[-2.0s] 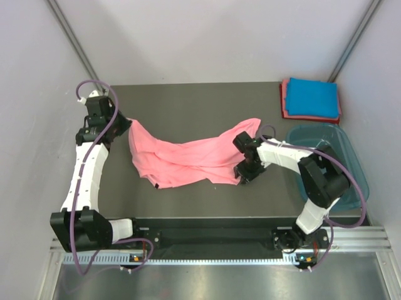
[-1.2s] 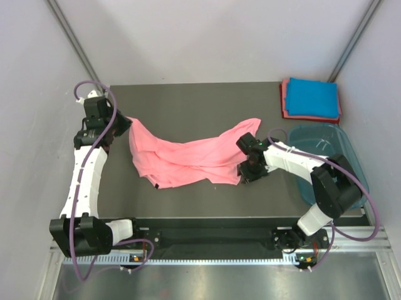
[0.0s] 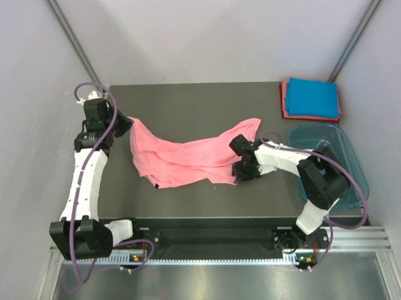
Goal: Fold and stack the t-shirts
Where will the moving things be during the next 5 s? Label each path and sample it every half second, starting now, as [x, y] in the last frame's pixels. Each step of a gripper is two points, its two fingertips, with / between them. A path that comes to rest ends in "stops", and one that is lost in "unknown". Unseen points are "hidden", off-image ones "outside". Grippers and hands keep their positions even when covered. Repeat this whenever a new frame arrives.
pink t-shirt: [192, 157] [192, 157] [199, 146] [216, 144] [203, 148] [210, 163] stops
robot's left gripper: [132, 121]/[132, 121] [130, 121]/[130, 121] [121, 94]/[121, 94] [116, 86]/[116, 86] [126, 107]/[126, 107] [141, 162]/[141, 162] [140, 161]/[140, 161] stops
robot's right gripper: [235, 176]/[236, 181] [249, 170]/[249, 170] [305, 114]/[305, 114] [294, 100]/[294, 100] [266, 117]/[266, 117] [267, 174]/[274, 176] [271, 188]/[277, 195] [273, 185]/[277, 192] [271, 188]/[274, 194] [270, 186]/[272, 191] [272, 186]/[274, 190]

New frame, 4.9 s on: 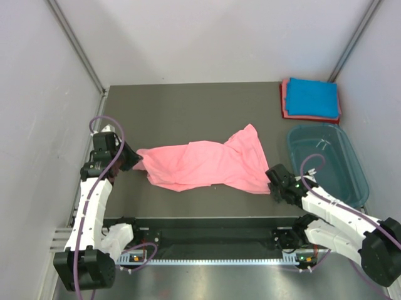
pink t-shirt: [210, 163] [210, 163] [197, 154] [199, 138] [184, 142] [195, 135] [212, 157] [213, 157] [213, 157] [213, 157] [201, 154]
robot's left gripper: [141, 158]/[141, 158] [142, 158]/[142, 158] [126, 121]/[126, 121] [87, 88]/[87, 88] [99, 79]/[99, 79] [117, 132]/[117, 132] [139, 169]/[139, 169] [138, 162]/[138, 162] [138, 161]/[138, 161] [138, 159]/[138, 159] [99, 100]/[99, 100]
robot's right gripper: [272, 186]/[273, 190] [272, 183]/[273, 186] [294, 125]/[294, 125] [311, 111]/[311, 111] [283, 78]/[283, 78] [274, 145]/[274, 145] [266, 182]/[271, 184] [267, 186]/[271, 190] [267, 186]/[269, 192] [266, 188]/[266, 188] [290, 116]/[290, 116]

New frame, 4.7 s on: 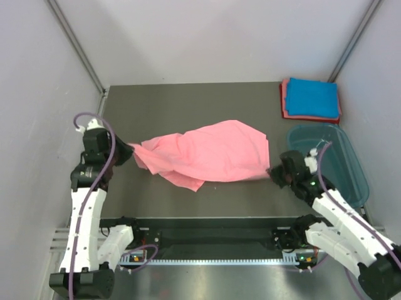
pink t-shirt: [210, 154] [193, 153] [205, 171] [197, 143] [178, 140] [184, 174] [195, 177] [196, 160] [196, 156] stops
robot's left gripper: [132, 148]/[132, 148] [84, 95]/[84, 95] [65, 117]/[65, 117] [102, 77]/[102, 77] [56, 102]/[56, 102] [56, 108]/[56, 108] [138, 108]/[138, 108] [149, 99]/[149, 99] [138, 107]/[144, 103] [140, 148]/[147, 143] [129, 153]/[136, 146]
robot's right gripper: [269, 170]/[269, 170] [302, 123]/[302, 123] [353, 139]/[353, 139] [285, 91]/[285, 91] [317, 118]/[317, 118] [330, 130]/[330, 130] [257, 119]/[257, 119] [250, 102]/[251, 103] [255, 105]/[261, 108] [268, 162]/[274, 165] [271, 166]/[278, 168]

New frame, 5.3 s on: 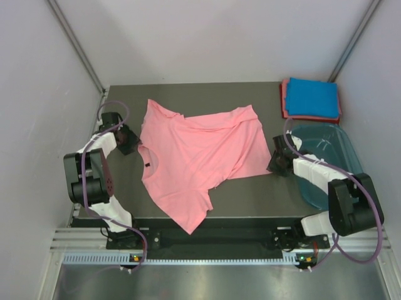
robot's left gripper: [134, 150]/[141, 143] [139, 147]/[143, 143] [134, 140]/[134, 140] [137, 134]/[142, 129] [151, 107]/[156, 101] [165, 115]/[168, 107] [166, 115]/[169, 108] [169, 107]/[169, 107] [166, 102]/[166, 102] stops
robot's right gripper: [271, 170]/[277, 172] [274, 169]/[274, 169] [281, 175]/[281, 175] [275, 171]/[281, 174] [261, 125]/[269, 130] [250, 117]/[257, 122] [249, 121]/[256, 127] [251, 113]/[255, 118] [256, 108]/[256, 108] [247, 97]/[251, 100] [247, 108]/[251, 112]

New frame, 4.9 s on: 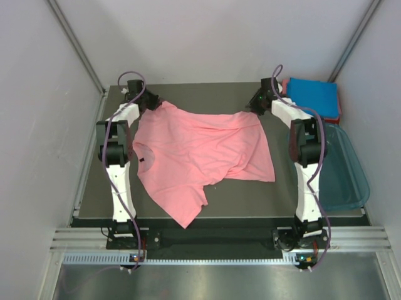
pink t-shirt: [196, 154] [196, 154] [196, 149] [196, 144] [197, 148] [199, 152] [202, 157] [202, 157] [202, 157] [201, 158] [198, 161]
robot's left gripper: [163, 100]/[163, 100] [164, 100]/[164, 100] [159, 95]/[159, 95] [155, 89]/[155, 89] [161, 106]/[161, 106] [156, 125]/[156, 125] [158, 162]/[158, 162] [159, 165]/[159, 165] [159, 162]/[159, 162] [157, 155]/[157, 155] [154, 165]/[154, 165]
robot's right gripper: [247, 108]/[251, 111] [251, 113]/[253, 114] [260, 110]/[260, 110] [255, 94]/[255, 94] [256, 110]/[256, 110] [253, 110]/[258, 112] [238, 108]/[246, 112] [229, 108]/[237, 111] [234, 110]/[234, 110] [250, 123]/[250, 123] [262, 143]/[270, 146]

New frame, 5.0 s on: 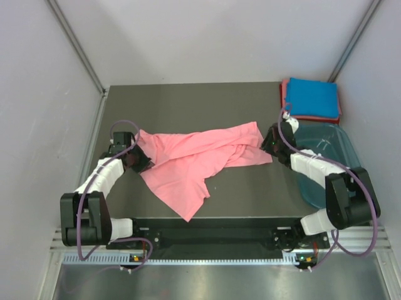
pink t-shirt: [198, 161] [198, 161] [198, 161] [198, 161] [198, 161] [198, 161] [198, 161] [198, 162] [198, 163] [201, 157] [211, 135]
robot's left gripper: [154, 165]/[154, 165] [154, 166]/[154, 166] [154, 166]/[154, 166] [154, 165]/[154, 165] [154, 164]/[154, 164] [154, 164]/[154, 164] [149, 148]/[149, 148] [153, 164]/[153, 164] [154, 170]/[154, 170] [152, 162]/[152, 162] [121, 72]/[121, 72]
robot's right gripper: [263, 144]/[270, 148] [255, 144]/[260, 151] [255, 138]/[257, 145] [254, 135]/[255, 142] [254, 134]/[255, 140] [255, 136]/[256, 139] [269, 127]/[269, 127] [266, 153]/[266, 153] [264, 159]/[266, 162] [272, 151]/[272, 151] [314, 78]/[314, 78]

